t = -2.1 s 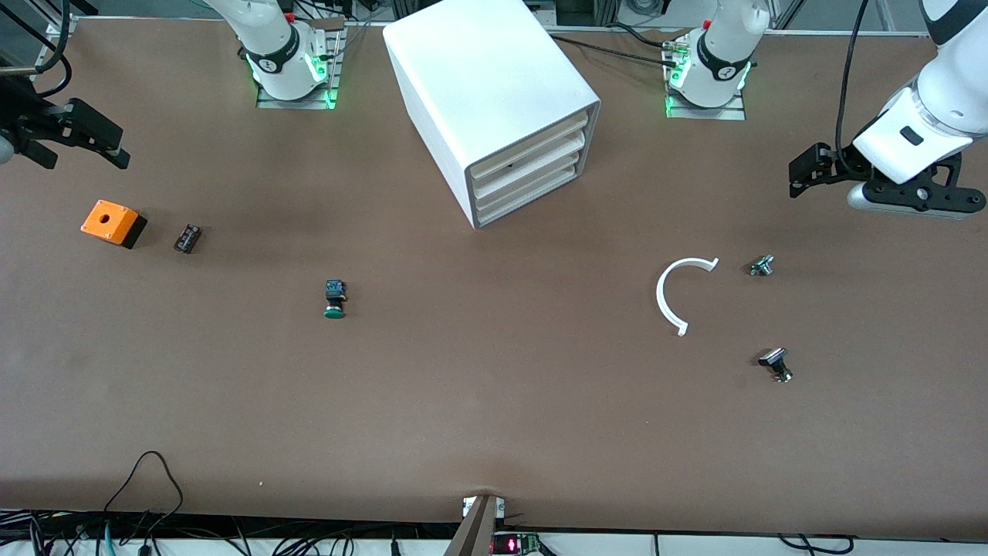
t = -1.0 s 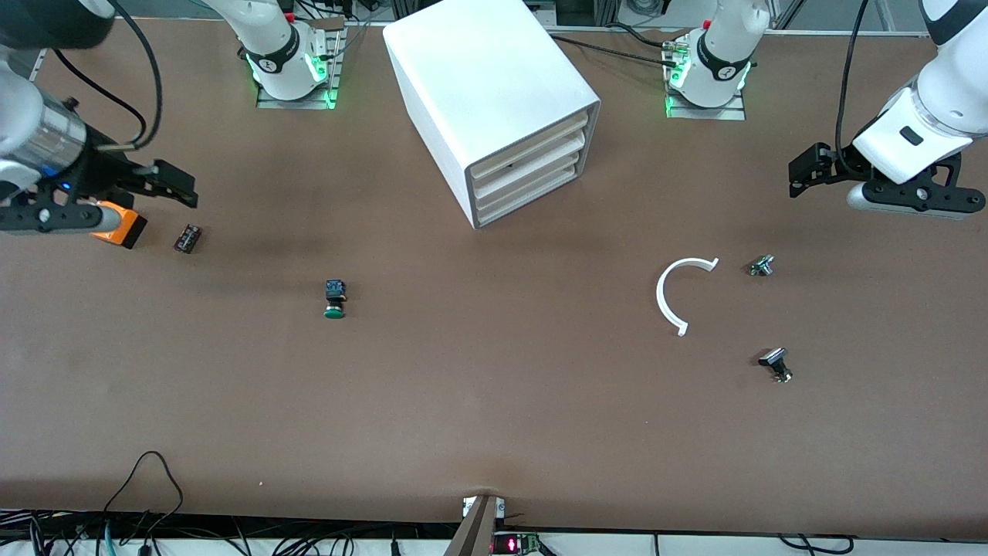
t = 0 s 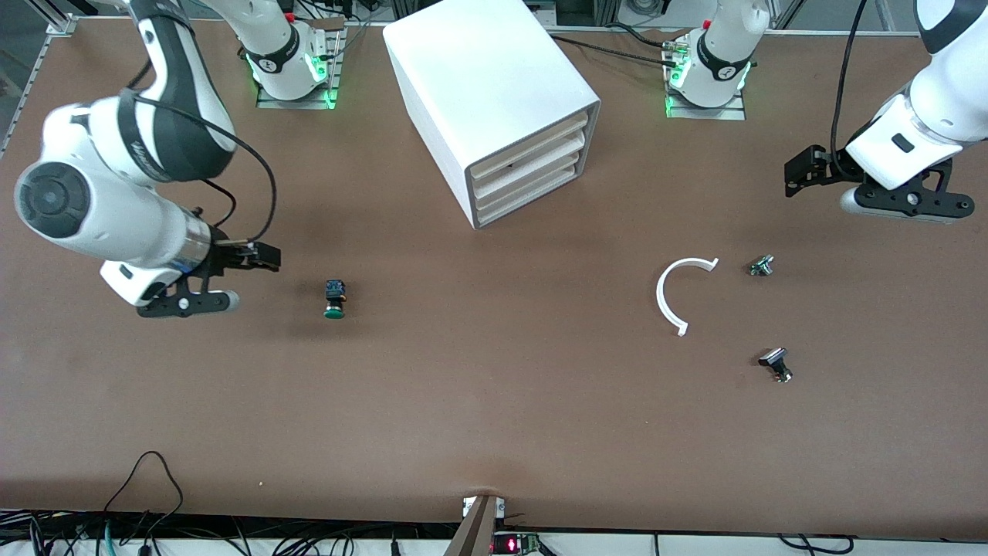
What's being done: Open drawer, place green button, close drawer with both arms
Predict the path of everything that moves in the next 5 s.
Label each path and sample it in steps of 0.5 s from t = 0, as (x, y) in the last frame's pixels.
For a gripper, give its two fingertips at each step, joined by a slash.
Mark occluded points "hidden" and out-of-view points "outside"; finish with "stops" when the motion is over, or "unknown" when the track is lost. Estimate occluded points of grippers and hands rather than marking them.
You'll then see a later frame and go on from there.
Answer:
green push button: (335, 298) (335, 298) (335, 298) (335, 298) (335, 298) (335, 298) (335, 300) (339, 304) (347, 311) (353, 317) (393, 305)
white drawer: (502, 164) (502, 164) (502, 164) (502, 164) (502, 164) (502, 164) (502, 164) (502, 164) (502, 164) (523, 186) (544, 212)
robot's left gripper: (788, 192)/(848, 198) (738, 151)/(787, 166) (662, 161)/(689, 190) (603, 194)/(616, 222) (582, 186)/(586, 207) (561, 178)/(565, 197) (544, 168)/(548, 186) (544, 172)/(545, 176) (547, 177)/(548, 181) (570, 209)/(571, 213) (591, 237)/(591, 241)
robot's right gripper: (221, 270)/(272, 266) (265, 284)/(309, 280) (294, 294)/(336, 288) (310, 296)/(350, 290) (312, 296)/(350, 290) (319, 296)/(348, 292) (326, 296)/(343, 294) (325, 302)/(342, 299) (341, 305)/(360, 302) (341, 311)/(361, 308) (385, 298)/(406, 296)

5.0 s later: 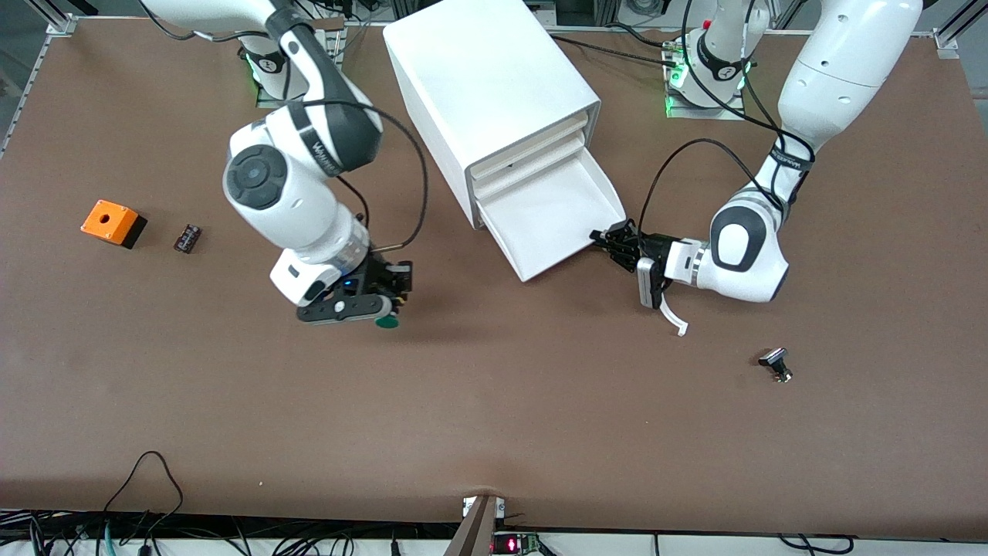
green push button: (387, 307) (458, 282) (516, 249) (540, 233) stops
robot's left gripper: (590, 235)/(590, 239) (597, 242)/(599, 249) (607, 235)/(614, 263) (641, 241)/(662, 268) (674, 249)/(714, 269) (696, 277)/(739, 291) (675, 276)/(721, 283) (631, 281)/(673, 270) (587, 276)/(624, 260) (570, 268)/(602, 250) (575, 271)/(606, 254)
robot's right gripper: (379, 300)/(400, 297) (451, 276)/(472, 274) (512, 245)/(532, 245) (534, 224)/(553, 224) (535, 225)/(556, 225) (526, 231)/(570, 232) (453, 272)/(504, 275) (343, 301)/(398, 300) (235, 282)/(291, 285) (165, 227)/(225, 233) (127, 178)/(186, 187)

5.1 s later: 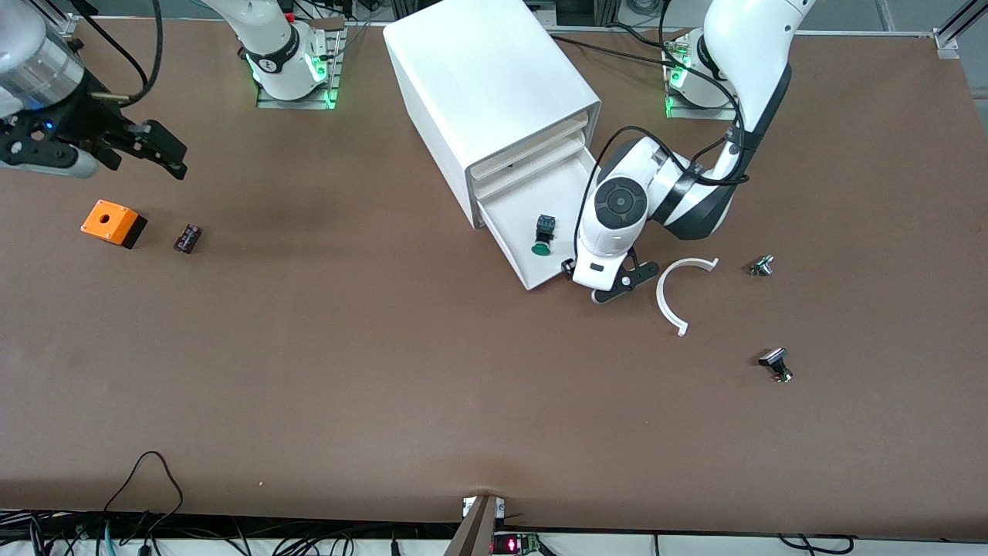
white drawer: (550, 219) (550, 219) (541, 211) (520, 185) (504, 166) stops
robot's left gripper: (575, 272)/(607, 255) (577, 279)/(608, 262) (561, 267)/(597, 250) (538, 234)/(573, 219) (520, 207)/(556, 192) (519, 199)/(554, 183) (553, 216)/(594, 201) (641, 215)/(693, 216) (749, 217)/(806, 230) (794, 202)/(854, 208) (791, 187)/(850, 192)
robot's right gripper: (121, 167)/(181, 176) (130, 148)/(189, 156) (107, 161)/(163, 166) (101, 189)/(160, 195) (94, 187)/(154, 194) (94, 185)/(154, 191) (81, 184)/(144, 189) stops

